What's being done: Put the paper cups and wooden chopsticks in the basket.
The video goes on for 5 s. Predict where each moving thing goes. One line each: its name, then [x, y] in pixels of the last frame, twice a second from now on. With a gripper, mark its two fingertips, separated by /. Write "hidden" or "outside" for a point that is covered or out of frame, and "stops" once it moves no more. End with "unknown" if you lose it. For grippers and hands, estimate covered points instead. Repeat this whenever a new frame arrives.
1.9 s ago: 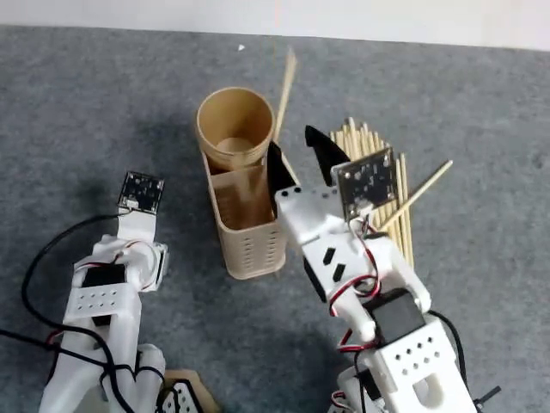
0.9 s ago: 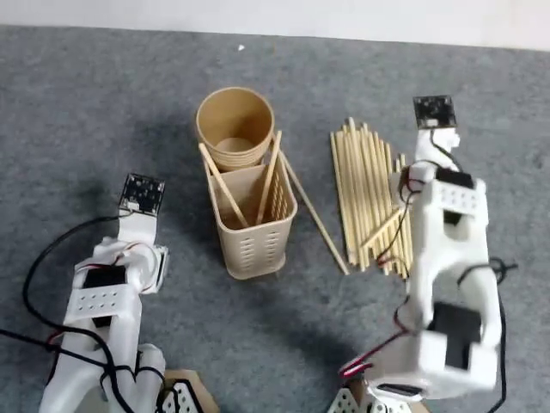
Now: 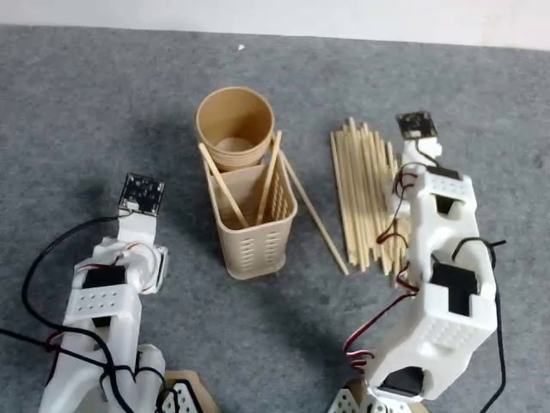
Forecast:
wooden chopstick: [402, 211] [398, 148] [352, 43] [274, 60] [275, 176] [275, 183] stops
wooden chopstick: [411, 215] [404, 215] [402, 219] [402, 219] [402, 219] [402, 219] [395, 198] [406, 212] [416, 231] [417, 236] [420, 239]
right gripper: [399, 203]/[406, 202] [398, 159]/[404, 158] [347, 37]/[356, 35] [268, 40]/[278, 38] [268, 119]/[302, 104] [289, 151]/[322, 145] [354, 172]/[381, 168] [385, 204]/[408, 200] [381, 198]/[403, 193] [374, 193]/[396, 187] [375, 193]/[393, 188]

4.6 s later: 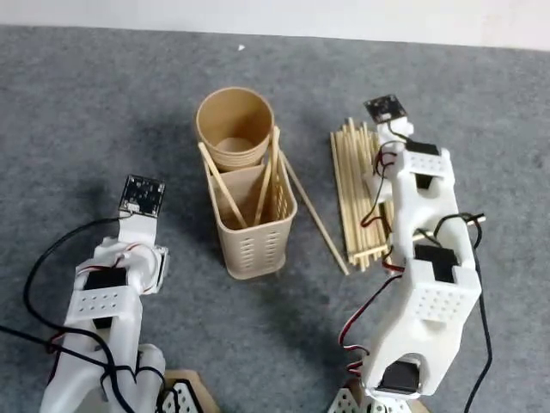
wooden chopstick: [418, 237] [420, 239] [423, 242] [426, 241] [426, 241] [425, 245] [425, 245] [425, 245] [425, 245] [425, 245] [423, 237]
wooden chopstick: [387, 203] [386, 202] [385, 201] [386, 190] [374, 144] [324, 185] [297, 225] stops
wooden chopstick: [390, 203] [389, 201] [388, 199] [389, 188] [382, 109] [328, 48] [289, 72] [278, 135] [269, 186] stops
wooden chopstick: [380, 196] [379, 197] [379, 197] [379, 197] [380, 196] [380, 196] [380, 196] [380, 196] [380, 196] [381, 198] [387, 169]
right gripper: [373, 193]/[394, 187] [376, 193]/[393, 188] [378, 193]/[391, 189] [383, 184]/[392, 182] [378, 117]/[387, 115] [321, 43]/[334, 40] [303, 42]/[321, 39] [329, 87]/[353, 84] [354, 135]/[381, 132] [371, 195]/[394, 189] [383, 179]/[399, 175]

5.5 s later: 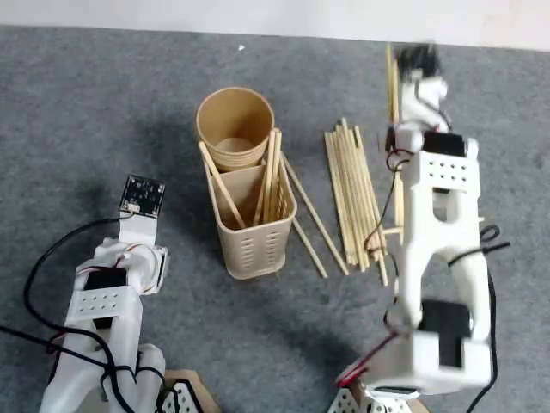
wooden chopstick: [421, 226] [422, 237] [423, 246] [423, 246] [423, 246] [425, 236] [429, 220] [430, 209] [423, 216] [416, 223] [413, 226]
wooden chopstick: [394, 133] [315, 100] [252, 87] [263, 163] [270, 195] stops
wooden chopstick: [368, 193] [368, 193] [368, 193] [368, 193] [368, 193] [374, 166] [384, 122] [381, 90] [324, 112] [268, 133] [220, 154]
right gripper: [393, 145]/[402, 144] [309, 104]/[322, 100] [245, 93]/[261, 85] [303, 136]/[333, 128] [354, 185]/[383, 177] [371, 192]/[389, 186] [380, 151]/[394, 148] [377, 121]/[388, 118] [325, 134]/[344, 125] [273, 147]/[300, 132] [313, 128]/[357, 116]

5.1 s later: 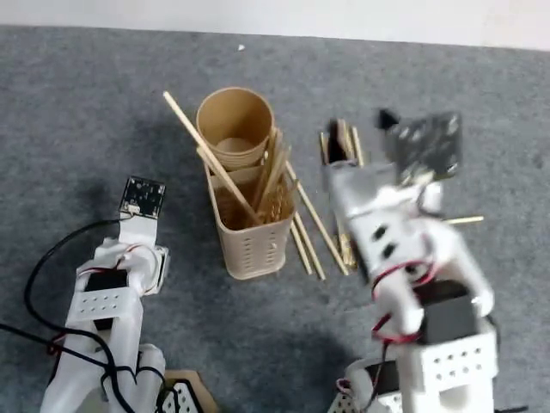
wooden chopstick: [413, 226] [413, 226] [413, 226] [423, 198] [403, 183] [399, 187] stops
wooden chopstick: [352, 191] [352, 191] [352, 191] [368, 170] [352, 87] [259, 77] [230, 111] [224, 162] [209, 237] [202, 253] [198, 254]
left gripper: [148, 267]/[155, 268] [148, 267]/[155, 268] [148, 267]/[155, 268] [148, 267]/[155, 268] [148, 267]/[155, 268] [148, 267]/[155, 268] [148, 267]/[155, 268] [148, 267]/[155, 268] [133, 253]/[140, 254] stops
right gripper: [333, 120]/[382, 110] [373, 182]/[397, 177] [350, 217]/[373, 212] [371, 189]/[383, 186] [358, 108]/[370, 107] [266, 95]/[281, 89] [252, 135]/[283, 120] [264, 171]/[310, 148] [330, 167]/[377, 156] [350, 188]/[384, 182] [348, 213]/[370, 207]

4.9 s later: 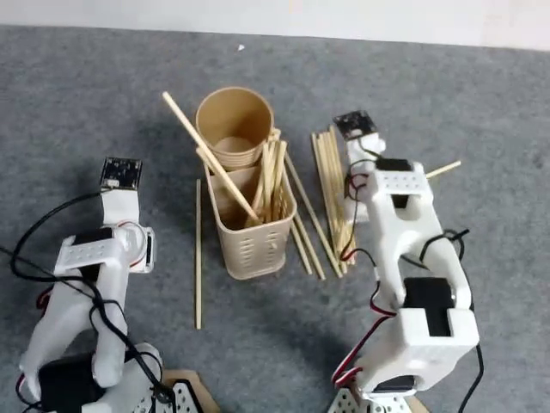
wooden chopstick: [399, 188] [399, 188] [399, 188] [395, 179] [395, 182] [395, 182] [395, 182] [396, 181] [399, 168] [404, 131] [426, 98]
wooden chopstick: [327, 198] [324, 198] [324, 198] [324, 198] [324, 198] [324, 198] [324, 198] [327, 197] [339, 185] [359, 155] [322, 91]
wooden chopstick: [333, 204] [330, 206] [330, 206] [330, 206] [330, 206] [330, 206] [330, 206] [333, 204] [344, 191] [363, 162] [327, 97]
right gripper: [352, 212]/[375, 206] [334, 217]/[357, 210] [354, 209]/[364, 206] [354, 127]/[368, 125] [313, 110]/[339, 101] [253, 146]/[294, 125] [338, 148]/[389, 135] [349, 197]/[374, 191] [346, 208]/[359, 203] [360, 172]/[370, 169] [317, 102]/[330, 100]

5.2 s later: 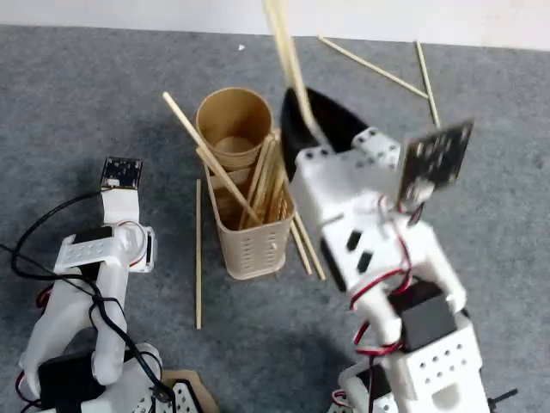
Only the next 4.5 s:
wooden chopstick: [297, 82] [247, 93] [212, 135] [283, 259] [302, 292] [302, 296] stops
wooden chopstick: [301, 86] [251, 97] [220, 129] [244, 151] [263, 203] [275, 258] [279, 287] [281, 303] stops
right gripper: [290, 89]/[305, 86] [246, 106]/[259, 101] [250, 111]/[267, 101] [381, 121]/[404, 123] [377, 168]/[401, 166] [342, 212]/[363, 205] [340, 212]/[353, 207] [346, 154]/[357, 151] [303, 105]/[316, 102] [278, 134]/[304, 124]

